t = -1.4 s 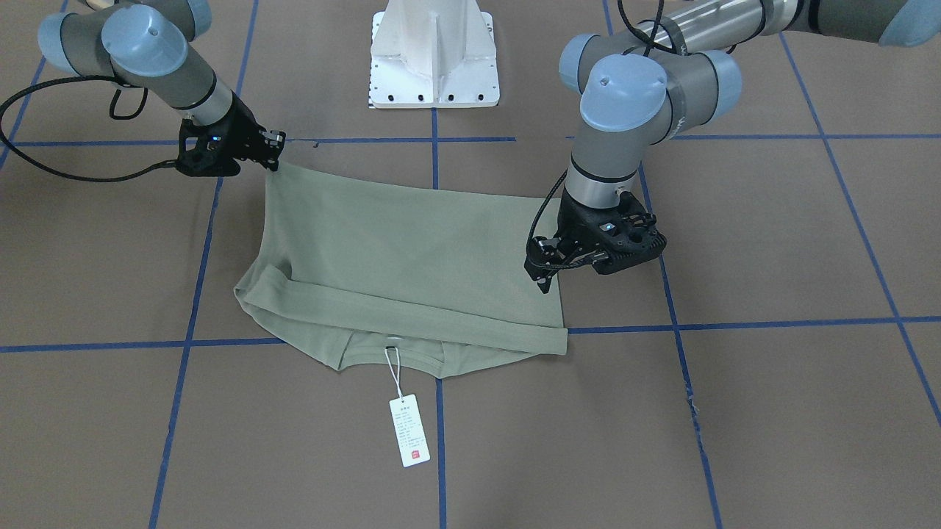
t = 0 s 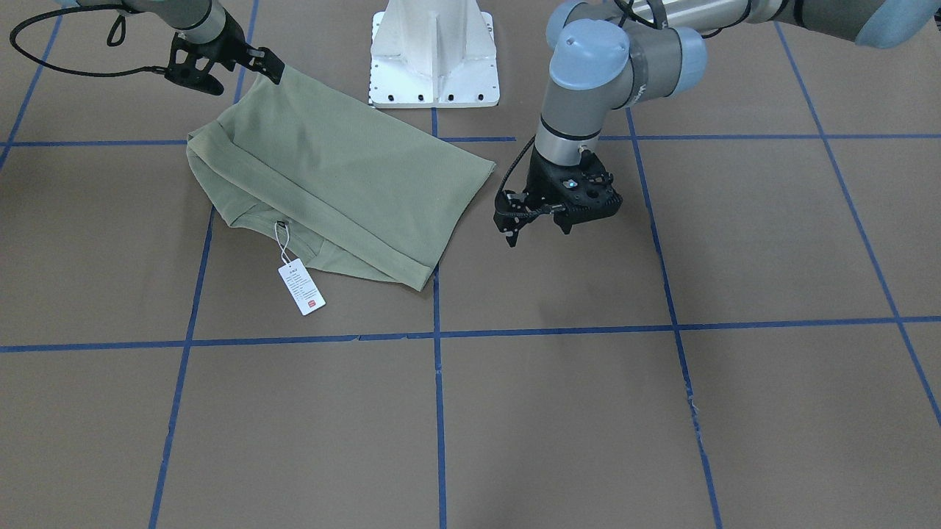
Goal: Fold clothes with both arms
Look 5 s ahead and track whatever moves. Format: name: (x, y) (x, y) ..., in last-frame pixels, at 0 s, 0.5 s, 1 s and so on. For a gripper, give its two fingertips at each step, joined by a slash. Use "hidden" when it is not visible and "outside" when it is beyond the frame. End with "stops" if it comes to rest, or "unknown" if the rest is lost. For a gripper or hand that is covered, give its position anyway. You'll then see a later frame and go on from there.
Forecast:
green shirt with white tag: (338, 184) (338, 184) (338, 184) (338, 184) (345, 187) (357, 194) (370, 201) (402, 238) (435, 280) (439, 293) (443, 306)
robot's left gripper: (562, 233)/(512, 244) (512, 169)/(468, 178) (498, 149)/(458, 159) (498, 158)/(462, 169) (490, 166)/(468, 173) (482, 173)/(481, 173) (507, 212)/(506, 213) (540, 279)/(539, 280) (569, 370)/(568, 370) (533, 435)/(530, 435) (553, 446)/(515, 451)
robot's right gripper: (279, 81)/(239, 70) (284, 109)/(242, 100) (292, 118)/(249, 111) (292, 120)/(250, 113) (291, 121)/(250, 114) (291, 121)/(249, 114) (288, 123)/(246, 116) (288, 125)/(246, 118) (292, 125)/(250, 119) (295, 131)/(254, 124) (320, 146)/(277, 140)

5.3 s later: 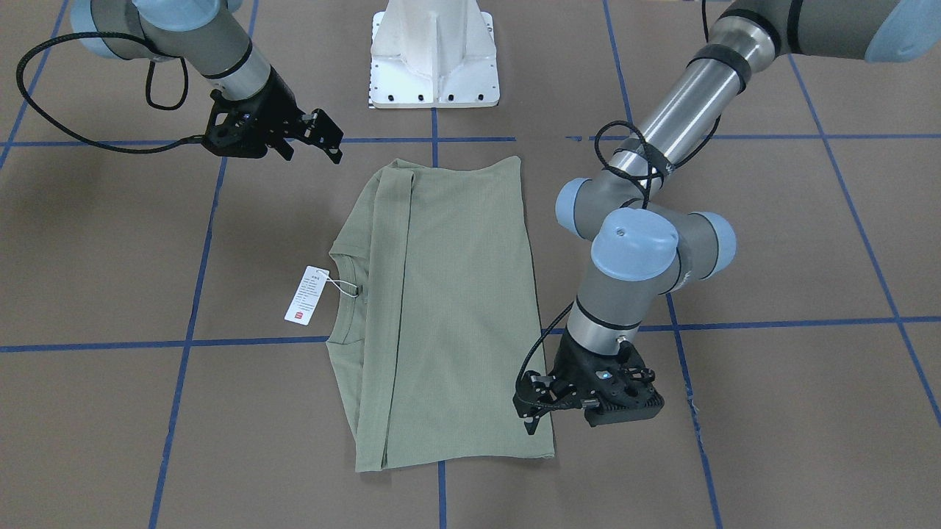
robot's left gripper: (586, 422)/(529, 428) (647, 339)/(590, 340) (668, 298)/(611, 297) (666, 296)/(610, 296) (665, 296)/(609, 296) (664, 296)/(609, 296) (662, 295)/(607, 295) (656, 294)/(601, 294) stops
robot's right gripper: (339, 161)/(295, 158) (381, 172)/(330, 175) (432, 185)/(382, 197) (432, 190)/(388, 206) (429, 192)/(386, 207) (423, 190)/(379, 204) (411, 187)/(367, 199) (391, 189)/(345, 200) (342, 180)/(294, 190) (361, 186)/(312, 197) (404, 239)/(355, 251)

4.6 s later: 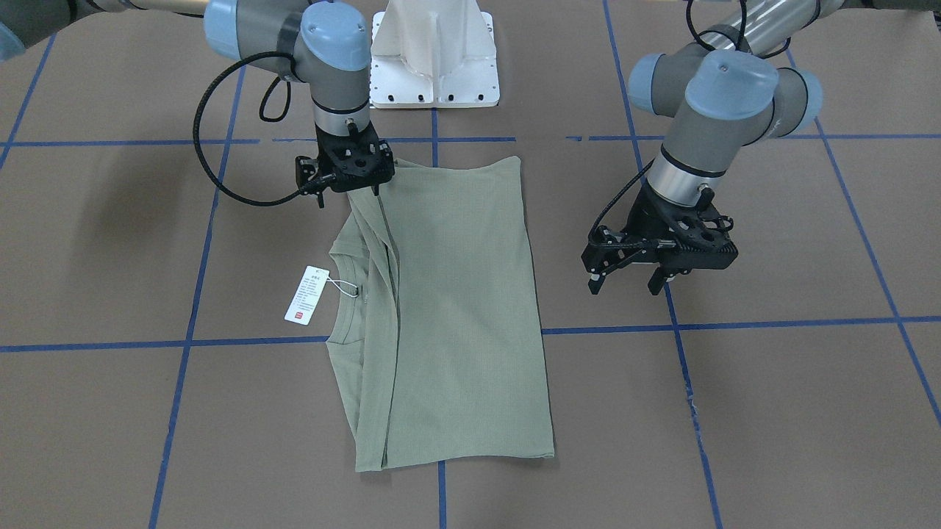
robot's right gripper: (372, 193)/(322, 205) (405, 247)/(358, 260) (417, 280)/(376, 293) (408, 284)/(375, 295) (407, 281)/(381, 290) (403, 281)/(384, 288) (394, 284)/(392, 285) (378, 278)/(377, 278) (359, 271)/(358, 272) (365, 269)/(353, 273) (366, 269)/(349, 274)

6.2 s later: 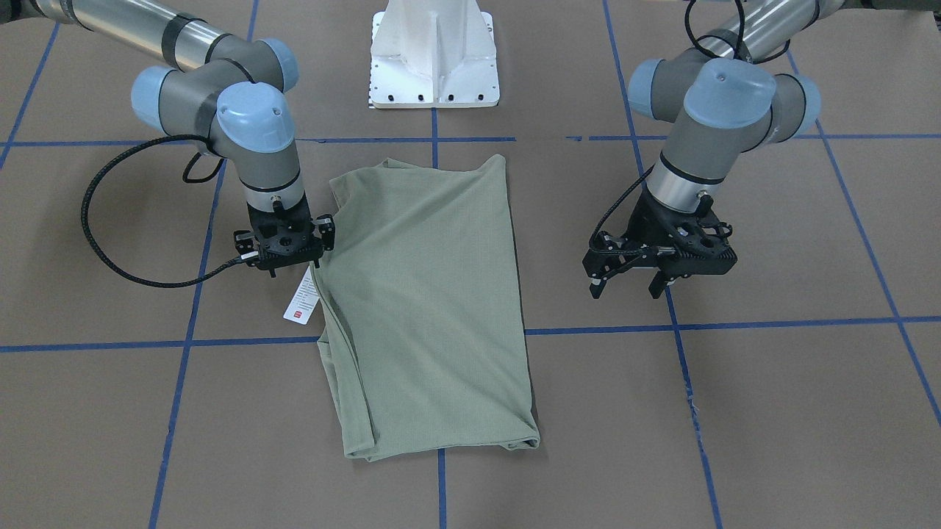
robot's left gripper: (649, 296)/(595, 295) (649, 296)/(594, 295) (648, 294)/(593, 292) (647, 294)/(592, 292) (646, 294)/(590, 291) (646, 294)/(590, 292) (646, 294)/(590, 292) (642, 294)/(585, 291) (619, 262)/(568, 260) (548, 190)/(507, 195) (516, 175)/(477, 180)
robot's right gripper: (315, 266)/(277, 274) (349, 289)/(294, 302) (371, 344)/(316, 360) (364, 359)/(308, 377) (355, 360)/(300, 378) (354, 358)/(300, 376) (330, 368)/(274, 388) (291, 380)/(232, 402) (324, 355)/(265, 379) (343, 287)/(286, 307) (351, 266)/(294, 284)

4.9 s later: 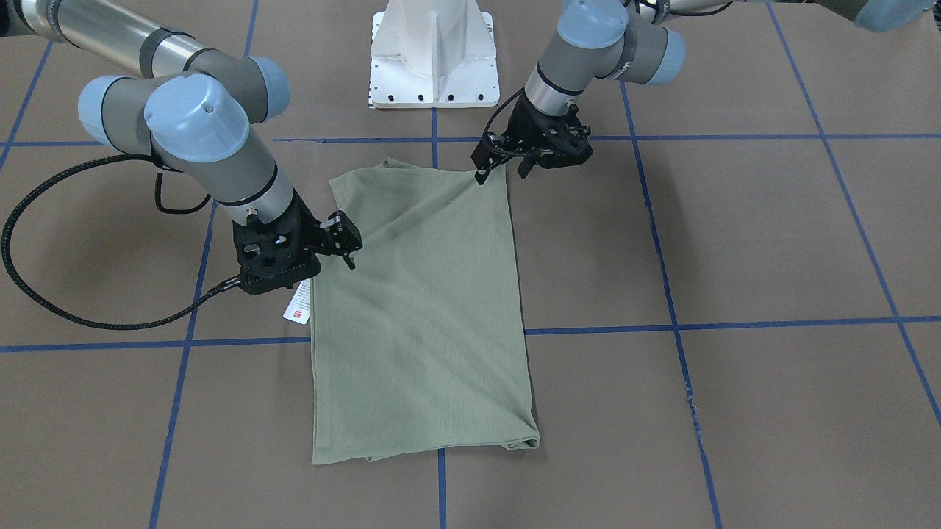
robot's left gripper: (519, 177)/(480, 182) (514, 177)/(477, 183) (509, 179)/(480, 184) (508, 177)/(481, 182) (504, 173)/(480, 177) (493, 175)/(491, 176) (503, 165)/(501, 166) stops
robot's right gripper: (350, 267)/(294, 285) (351, 265)/(295, 283) (350, 265)/(294, 282) (350, 265)/(294, 282) (350, 265)/(294, 282) (353, 263)/(297, 279) (384, 230)/(331, 239) (394, 177)/(349, 172) (380, 171)/(340, 158) stops

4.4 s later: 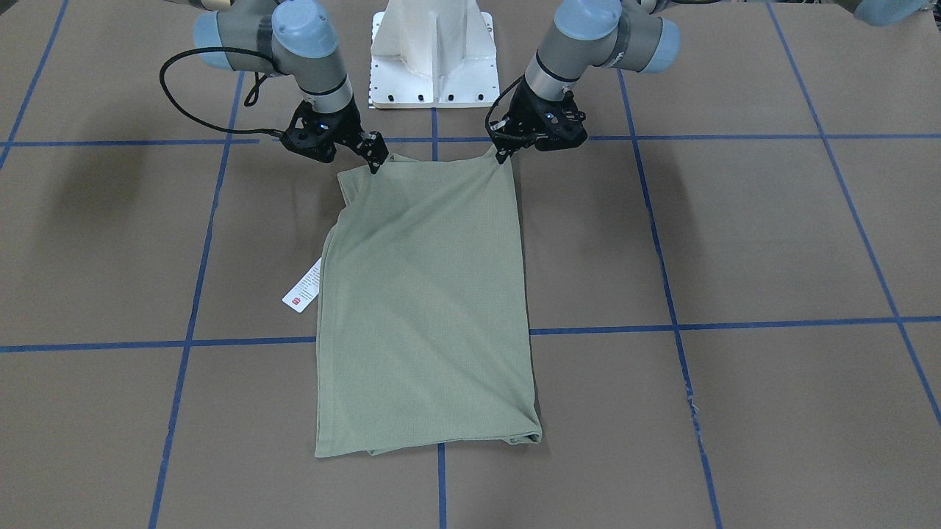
green shirt with white tag: (426, 304) (426, 304) (426, 304) (426, 304) (426, 304) (427, 301) (428, 295) (429, 288) (435, 252) (446, 201) (448, 229)
robot's left gripper: (500, 161)/(499, 161) (501, 161)/(500, 161) (501, 161)/(500, 161) (501, 161)/(500, 161) (501, 161)/(500, 161) (502, 161)/(501, 161) (501, 161)/(500, 161) (498, 154)/(497, 154) (492, 101)/(491, 101) (496, 51)/(495, 51) (504, 110)/(503, 110)
robot's right gripper: (376, 171)/(336, 157) (375, 169)/(341, 157) (384, 172)/(346, 159) (383, 176)/(344, 161) (383, 175)/(346, 161) (379, 173)/(359, 166) (379, 170)/(374, 168) (384, 161)/(381, 160) (384, 117)/(382, 116) (386, 84)/(384, 83) (393, 141)/(391, 141)

